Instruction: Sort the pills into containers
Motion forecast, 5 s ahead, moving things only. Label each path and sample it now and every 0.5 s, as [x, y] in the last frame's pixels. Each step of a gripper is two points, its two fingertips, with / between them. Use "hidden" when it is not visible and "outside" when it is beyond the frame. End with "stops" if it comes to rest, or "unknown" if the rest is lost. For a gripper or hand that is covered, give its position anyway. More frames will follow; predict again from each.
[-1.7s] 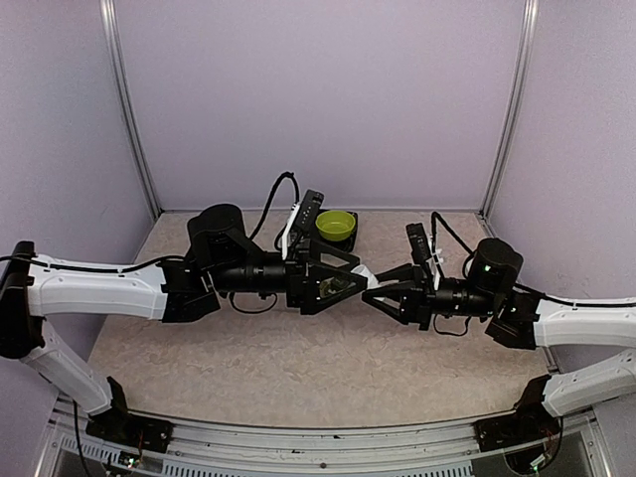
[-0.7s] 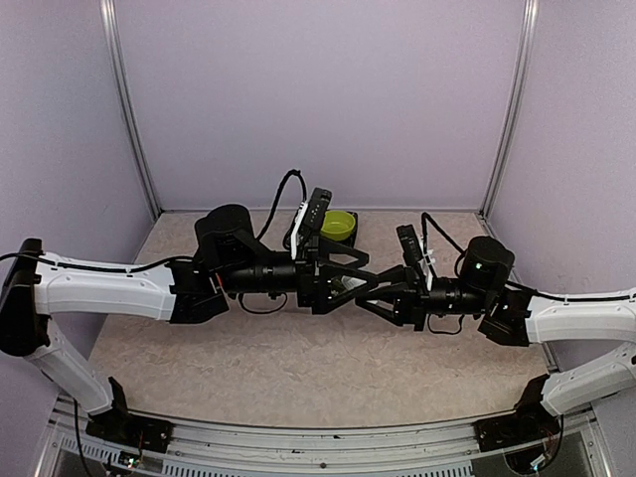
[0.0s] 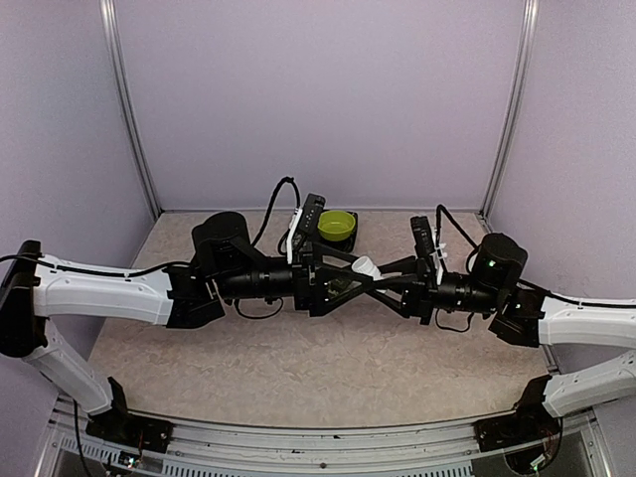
small white pill bottle: [370, 272] [365, 273] [361, 274] [363, 278] [365, 277] [366, 276] [367, 274] [367, 274] [363, 284] [359, 281] [317, 256]
robot's left gripper: [360, 263]/[371, 282] [359, 262]/[371, 281] [360, 265]/[374, 283] [355, 260]/[375, 271] [350, 263]/[366, 266] [353, 265]/[366, 267] [357, 265]/[363, 267] [360, 266]/[365, 273] [360, 270]/[365, 276] [360, 270]/[364, 274] [305, 235]/[313, 236]
robot's right gripper: [366, 286]/[368, 275] [362, 288]/[365, 277] [353, 292]/[355, 282] [356, 292]/[359, 282] [361, 287]/[366, 276] [362, 286]/[366, 276] [362, 286]/[365, 276] [359, 290]/[360, 281] [359, 294]/[359, 285] [358, 295]/[360, 280] [363, 294]/[377, 267]

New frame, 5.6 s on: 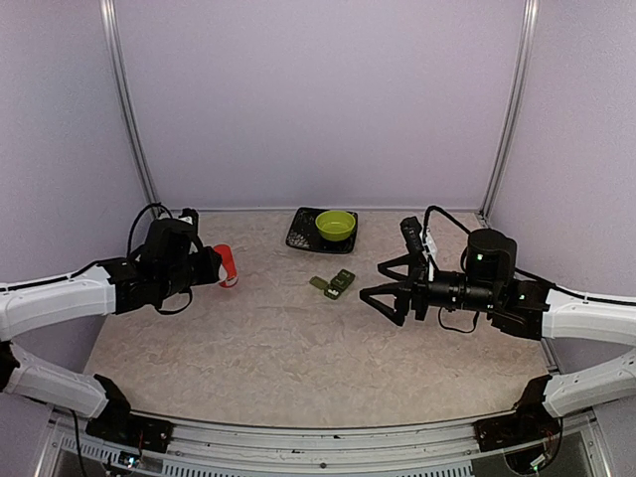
small white pill bottle: [219, 269] [202, 281] hidden hidden hidden [202, 294] stops
robot's left gripper: [208, 259]/[219, 258] [190, 273]/[201, 271] [192, 277]/[202, 274] [193, 283]/[204, 281] [194, 286]/[207, 283] [193, 286]/[210, 282] [188, 281]/[213, 275] [188, 274]/[224, 266] [199, 250]/[235, 244] [208, 251]/[242, 247] [212, 235]/[242, 232]
robot's right gripper: [362, 293]/[380, 268] [362, 293]/[380, 267] [362, 294]/[380, 269] [361, 288]/[380, 264] [364, 281]/[383, 258] [364, 282]/[383, 259] [362, 285]/[381, 263] [361, 282]/[381, 263] [362, 287]/[382, 269] [361, 294]/[381, 275] [363, 299]/[381, 280]

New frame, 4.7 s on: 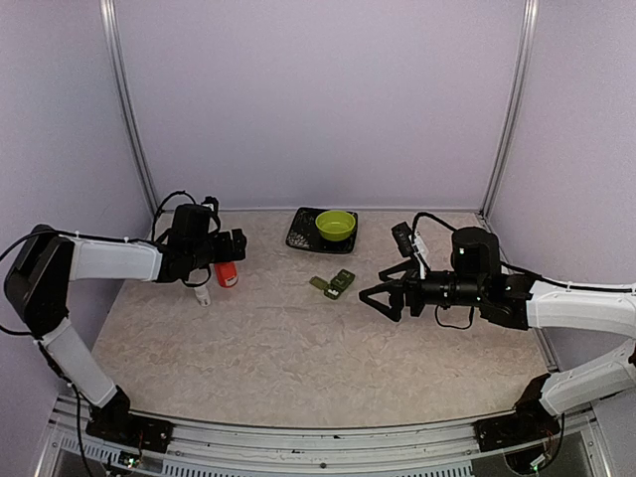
green pill organizer: [335, 284] [335, 284] [335, 284] [335, 284] [335, 284] [335, 284] [335, 284] [335, 284] [334, 285] [330, 287] [320, 295]
robot's left gripper: [210, 243]/[244, 240] [214, 238]/[243, 235] [214, 249]/[238, 247] [214, 256]/[235, 254] [210, 252]/[239, 249] [251, 240]/[285, 238] [286, 276]/[313, 270] [293, 273]/[318, 265] [290, 280]/[316, 271] [290, 281]/[315, 273] [281, 285]/[306, 276]
robot's right gripper: [362, 295]/[381, 276] [363, 300]/[381, 281] [363, 301]/[381, 282] [362, 305]/[381, 286] [359, 304]/[380, 287] [359, 253]/[384, 248] [342, 264]/[364, 260] [339, 279]/[358, 276] [339, 284]/[356, 279] [335, 279]/[351, 273] [323, 307]/[333, 297]

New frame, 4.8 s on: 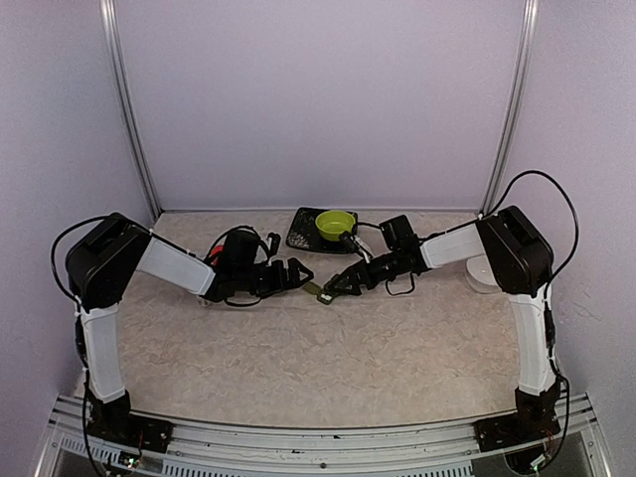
green pill organizer: [328, 289] [312, 301] [309, 304] [309, 304] [310, 305] [311, 306] [311, 306] [311, 306] [311, 309] stops
robot's left gripper: [286, 284]/[311, 275] [278, 285]/[303, 276] [278, 285]/[302, 275] [277, 287]/[302, 278] [277, 288]/[301, 279] [276, 287]/[301, 278] [275, 291]/[299, 281] [275, 290]/[299, 280] [279, 286]/[300, 276] [305, 282]/[319, 276] [304, 278]/[318, 274]
robot's right gripper: [330, 290]/[343, 282] [322, 318]/[331, 305] [332, 323]/[340, 295] [329, 323]/[326, 293] [324, 322]/[319, 296] [321, 319]/[318, 304] [317, 324]/[314, 303] [316, 318]/[314, 306] [319, 312]/[319, 298] [318, 330]/[318, 315] [318, 330]/[318, 315]

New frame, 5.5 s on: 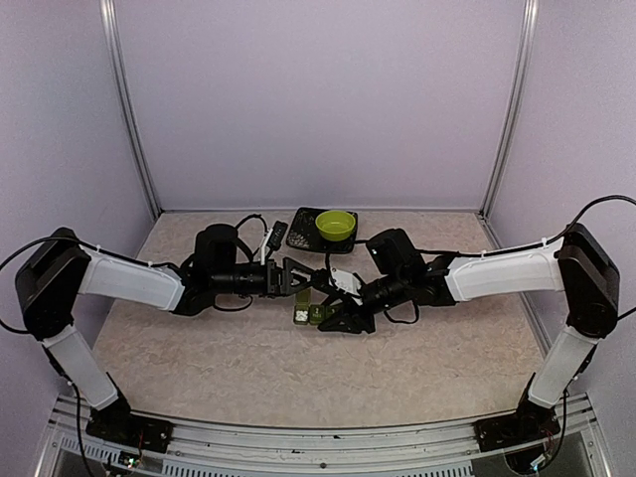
green pill organizer: [315, 311] [313, 310] [311, 308] [315, 305] [319, 303] [324, 300] [322, 299] [322, 301] [326, 300] [329, 292] [334, 286]
robot's left gripper: [306, 282]/[321, 278] [310, 285]/[323, 283] [310, 288]/[323, 288] [307, 289]/[321, 288] [293, 270]/[311, 267] [288, 266]/[309, 255] [279, 272]/[303, 258] [296, 273]/[317, 265] [305, 281]/[322, 276] [310, 285]/[324, 281] [316, 287]/[326, 283]
robot's right gripper: [320, 327]/[320, 312] [318, 325]/[319, 310] [317, 322]/[318, 307] [317, 320]/[318, 305] [319, 311]/[322, 296] [328, 318]/[331, 303] [327, 318]/[329, 301] [328, 319]/[329, 302] [330, 315]/[333, 298] [331, 306]/[335, 289] [333, 298]/[337, 280]

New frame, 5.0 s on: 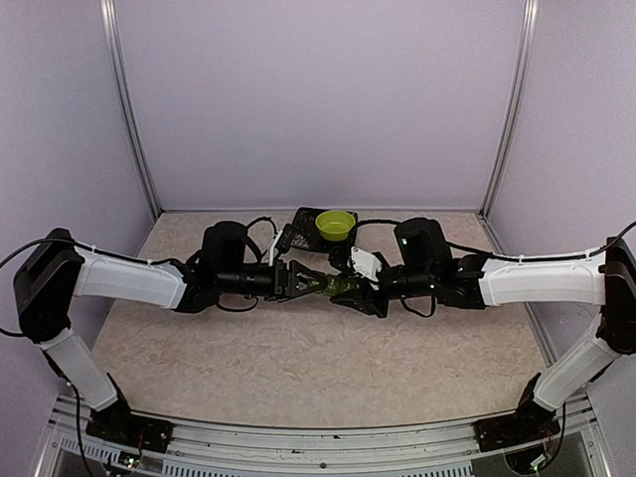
robot's left gripper: [316, 287]/[326, 284] [321, 287]/[327, 284] [321, 287]/[325, 284] [313, 286]/[323, 279] [291, 257]/[303, 251] [270, 245]/[286, 239] [250, 236]/[268, 230] [244, 247]/[265, 242] [277, 286]/[301, 279] [312, 296]/[333, 292] [323, 296]/[333, 292]
robot's right gripper: [333, 298]/[337, 281] [335, 298]/[339, 280] [335, 297]/[339, 279] [335, 296]/[339, 278] [335, 294]/[340, 277] [335, 295]/[341, 278] [328, 299]/[333, 282] [319, 301]/[323, 286] [329, 308]/[332, 290] stops

